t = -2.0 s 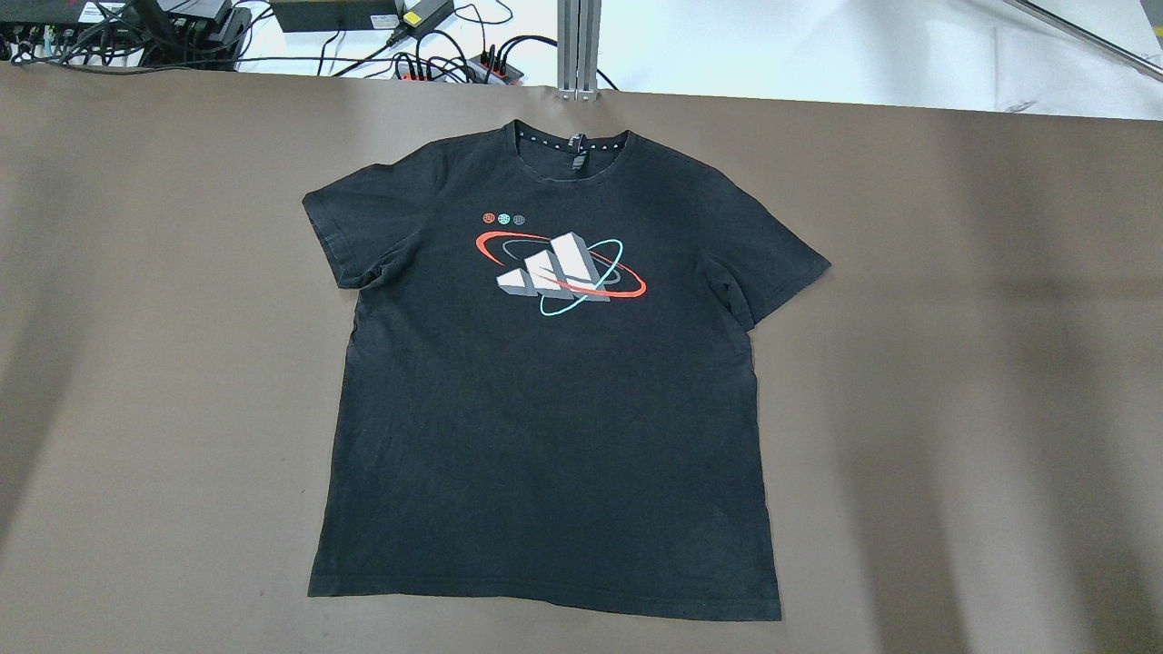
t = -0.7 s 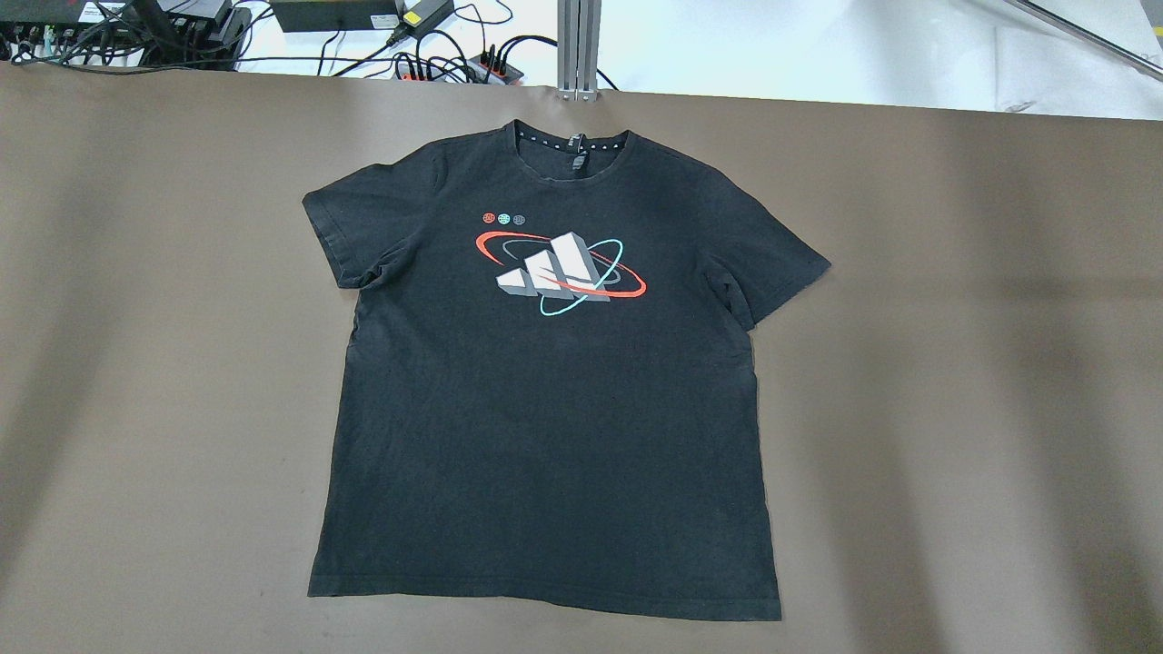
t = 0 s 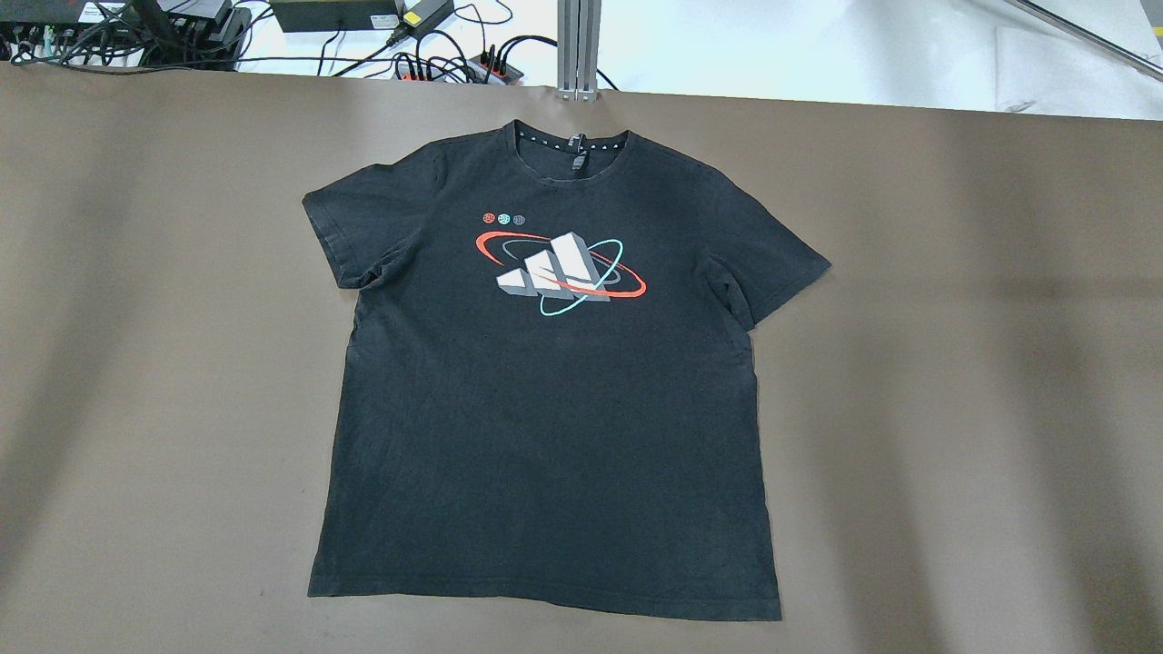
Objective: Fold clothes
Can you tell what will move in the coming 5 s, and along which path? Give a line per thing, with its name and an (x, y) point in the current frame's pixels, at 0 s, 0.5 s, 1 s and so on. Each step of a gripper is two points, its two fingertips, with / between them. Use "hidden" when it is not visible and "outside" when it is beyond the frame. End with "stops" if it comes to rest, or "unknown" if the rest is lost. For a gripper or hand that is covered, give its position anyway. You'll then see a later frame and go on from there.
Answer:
robot's left gripper: outside outside (9, 52)/(80, 86) (196, 117)/(252, 134) (269, 167)/(320, 177) (281, 184)/(328, 194) (302, 190)/(330, 195) (325, 191)/(332, 192) (345, 173)/(346, 173) (397, 156)/(398, 156) (481, 207)/(482, 207)
robot's right gripper: outside outside (1063, 231)/(1138, 213) (906, 241)/(970, 233) (858, 248)/(918, 243) (855, 250)/(915, 244) (855, 251)/(914, 245) (854, 251)/(913, 245) stops

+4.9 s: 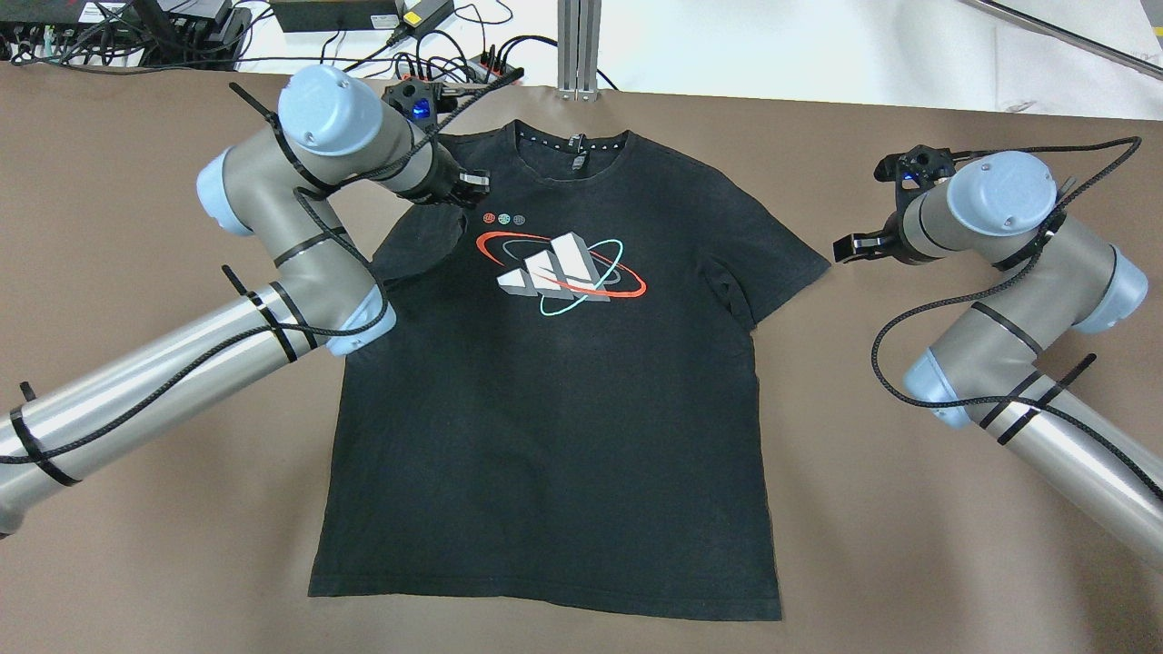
robot's left gripper: (473, 202)/(474, 202) (523, 218)/(524, 217) (523, 215)/(543, 214) (507, 213)/(565, 209) (505, 215)/(562, 211) (503, 215)/(560, 211) (503, 215)/(560, 211) (488, 197)/(545, 194) (442, 177)/(498, 177) stops
robot's right gripper: (847, 257)/(907, 250) (848, 257)/(907, 251) (847, 258)/(906, 252) (837, 260)/(894, 259) (806, 265)/(857, 268) (810, 266)/(844, 268) (824, 265)/(824, 265) (795, 239)/(795, 239) (711, 194)/(711, 194) (619, 222)/(620, 222) (610, 237)/(610, 237)

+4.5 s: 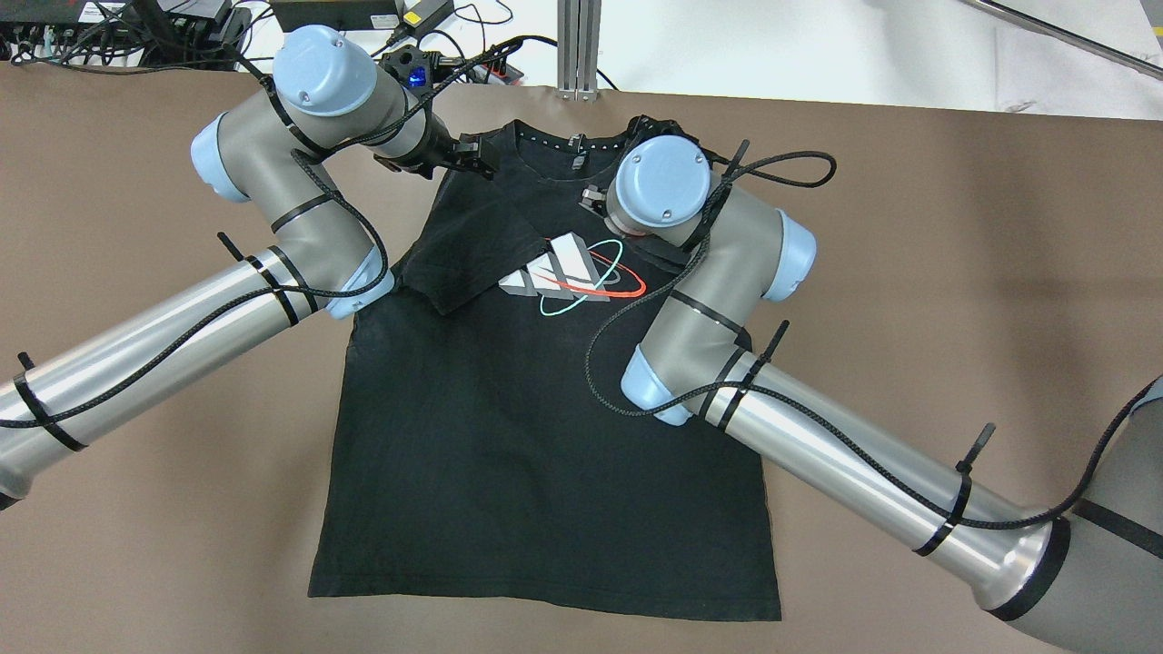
robot's left gripper: (436, 173)/(491, 173) (436, 172)/(491, 173) (436, 172)/(492, 172) (434, 181)/(491, 179) (417, 278)/(474, 264) (370, 449)/(427, 428) (309, 580)/(366, 562) (290, 609)/(347, 594) (315, 604)/(362, 591) (315, 585)/(351, 574) (318, 582)/(349, 573)
robot's right gripper: (621, 220)/(621, 220) (610, 238)/(611, 238) (605, 233)/(613, 236) (610, 255)/(666, 268) (671, 334)/(731, 356) (695, 459)/(750, 492) (741, 571)/(791, 606) (746, 587)/(797, 622) stops

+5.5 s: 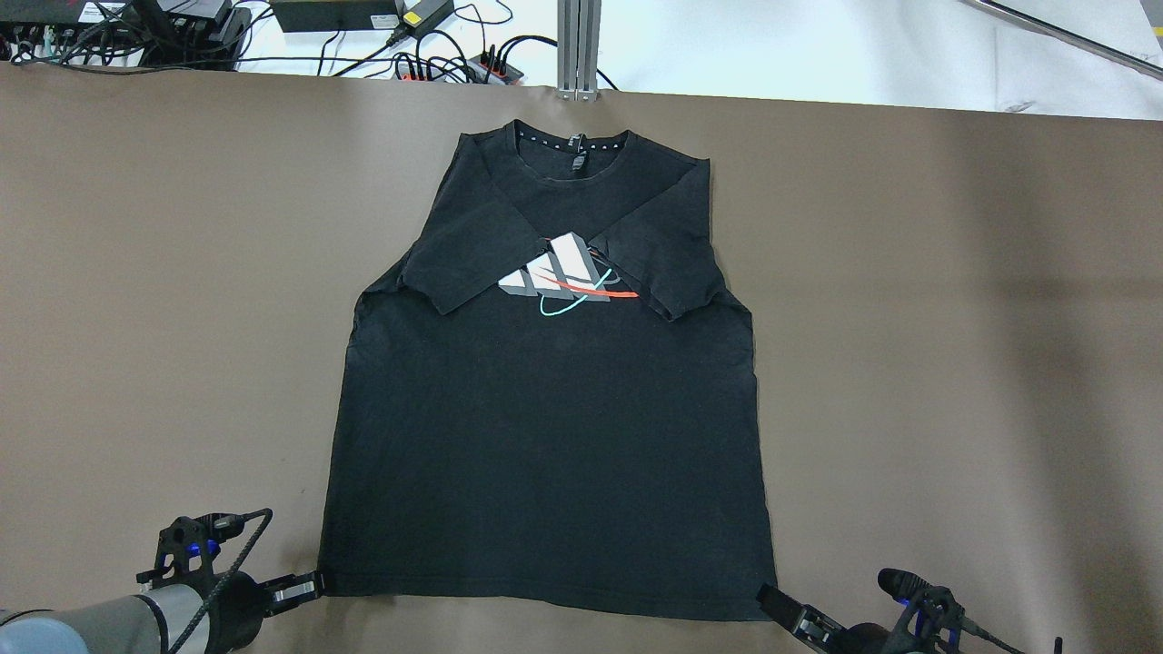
black printed T-shirt: (552, 389) (552, 389) (552, 389) (552, 389) (553, 386) (558, 372) (561, 394) (559, 447) (558, 499) (562, 454) (560, 428)
robot's left gripper: (333, 577)/(334, 576) (332, 577)/(334, 576) (333, 577)/(335, 576) (335, 576)/(337, 576) (331, 563)/(333, 563) (340, 481)/(342, 481) (338, 489)/(340, 488) outside (325, 549)/(327, 549) (340, 353)/(342, 353) (351, 298)/(353, 297)
robot's right gripper: (762, 590)/(813, 623) (760, 601)/(809, 631) (748, 604)/(786, 627) (761, 609)/(767, 612) (759, 597)/(760, 598) (778, 529)/(779, 529) (796, 580)/(798, 581) outside (814, 651)/(816, 651) (843, 469)/(844, 470) (830, 402)/(832, 403)

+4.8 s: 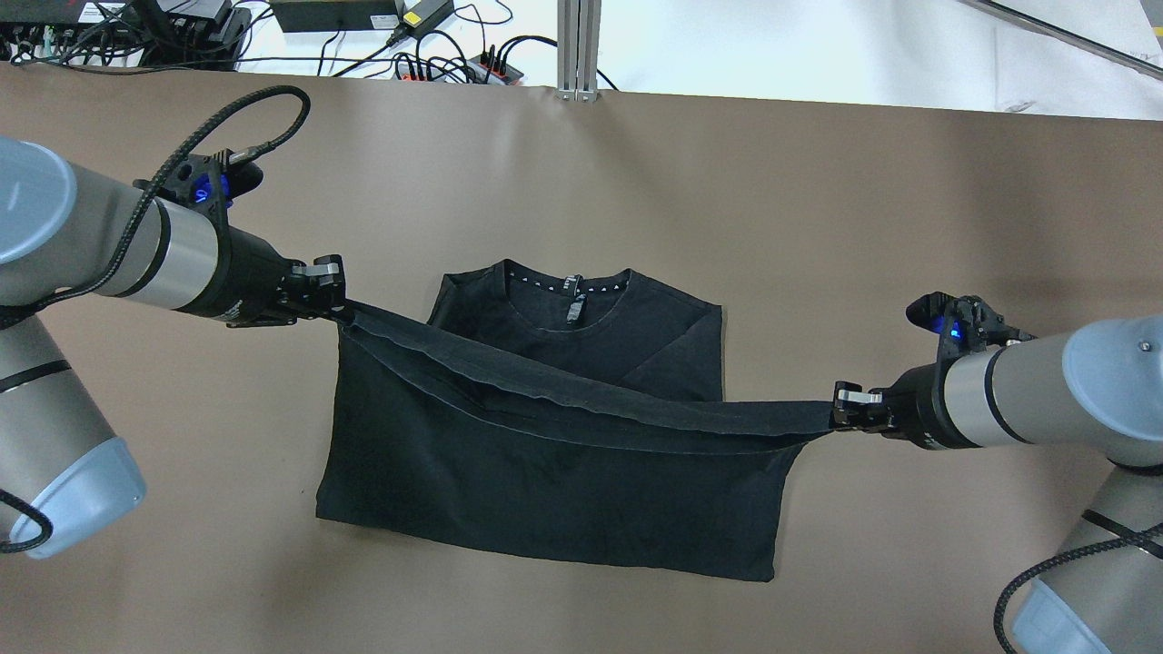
black printed T-shirt: (560, 436) (561, 414) (561, 394) (557, 395) (556, 396) (556, 396) (556, 396) (556, 396) (556, 396) (550, 394) (546, 359)
robot's left gripper: (348, 313)/(350, 312) (359, 265)/(361, 264) (381, 234)/(383, 234) (386, 234)/(397, 233) (347, 235)/(401, 231) (317, 314)/(368, 316) (309, 410)/(356, 418) (324, 439)/(368, 448) (344, 452)/(362, 455) (339, 434)/(340, 434) (339, 316)/(340, 316)
robot's right gripper: (834, 421)/(835, 422) (821, 365)/(822, 366) (791, 329)/(793, 330) (772, 310)/(785, 314) (756, 292)/(818, 304) (757, 296)/(819, 308) stops

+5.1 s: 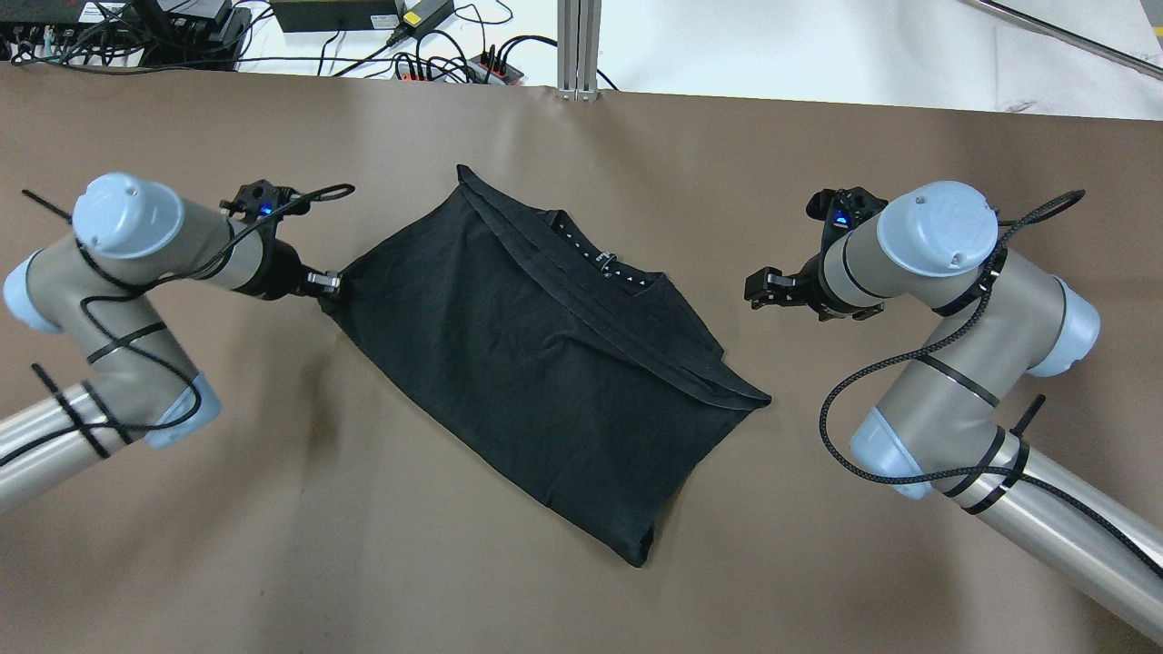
black printed T-shirt: (545, 354) (546, 315) (554, 296) (553, 296) (552, 296) (552, 296) (553, 296) (554, 297) (560, 305) (582, 330) (587, 336)
robot's left gripper: (344, 298)/(346, 298) (409, 179)/(411, 179) (454, 135)/(456, 135) (428, 104)/(461, 111) (404, 93)/(459, 105) (405, 94)/(460, 106) (401, 99)/(456, 111) (401, 103)/(455, 115) (405, 109)/(459, 121) stops
robot's right gripper: (757, 303)/(818, 314) (757, 303)/(819, 314) (756, 302)/(818, 314) (751, 304)/(813, 315) (718, 312)/(768, 340) (672, 334)/(708, 364) (663, 356)/(693, 379) (679, 369)/(684, 373) (690, 377)/(691, 378) (708, 417)/(710, 418) (692, 410)/(714, 422)

